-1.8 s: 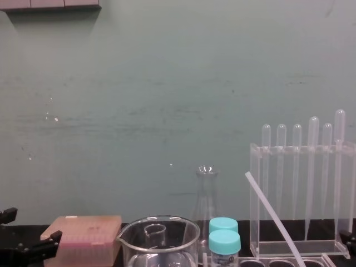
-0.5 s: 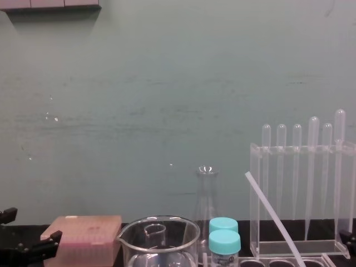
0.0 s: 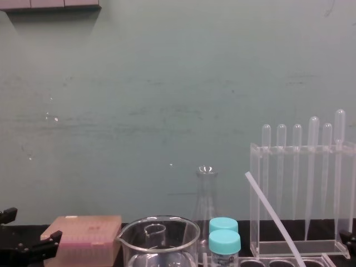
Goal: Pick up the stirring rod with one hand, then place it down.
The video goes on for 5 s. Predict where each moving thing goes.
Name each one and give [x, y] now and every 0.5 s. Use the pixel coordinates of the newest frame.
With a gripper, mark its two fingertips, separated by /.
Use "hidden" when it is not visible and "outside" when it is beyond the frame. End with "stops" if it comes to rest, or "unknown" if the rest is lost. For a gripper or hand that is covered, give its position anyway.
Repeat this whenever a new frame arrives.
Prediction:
white stirring rod: [279, 223] [279, 223] [279, 223] [279, 223] [279, 223] [279, 223] [279, 223] [279, 223] [294, 157] [307, 151] [312, 153]
right black gripper: [343, 236]/[355, 216] [335, 153]/[355, 132] [264, 148]/[302, 125] [235, 199]/[273, 180] [236, 210]/[265, 195] [240, 209]/[260, 198] [245, 207]/[255, 201] [250, 205]/[254, 202] [263, 117]/[268, 115] [278, 109]/[284, 105] [283, 111]/[290, 107]

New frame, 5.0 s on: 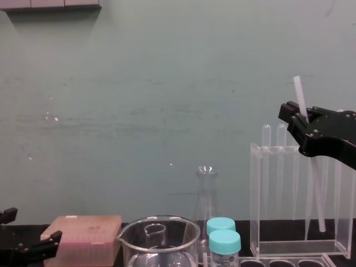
white stirring rod: [313, 154] [312, 154] [311, 155] [311, 155] [311, 155] [311, 155] [311, 155] [311, 156] [301, 174] [291, 192] [284, 208]
right black gripper: [283, 111]/[290, 107] [282, 112]/[290, 108] [282, 112]/[289, 108] [282, 112]/[289, 108] [282, 112]/[289, 108] [282, 112]/[289, 108] [282, 112]/[289, 108] [281, 113]/[288, 109] [270, 133]/[277, 129] [258, 153]/[265, 149] [250, 172]/[256, 168]

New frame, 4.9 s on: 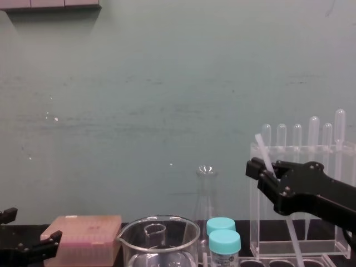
white stirring rod: [284, 205] [283, 214] [284, 215] [281, 219] [279, 222] stops
right black gripper: [250, 168]/[256, 164] [249, 184]/[255, 180] [250, 187]/[255, 183] [242, 190]/[258, 179] [235, 184]/[262, 164] [253, 148]/[291, 125] [303, 142]/[339, 122] [335, 202]/[355, 183] [335, 198]/[355, 179] stops

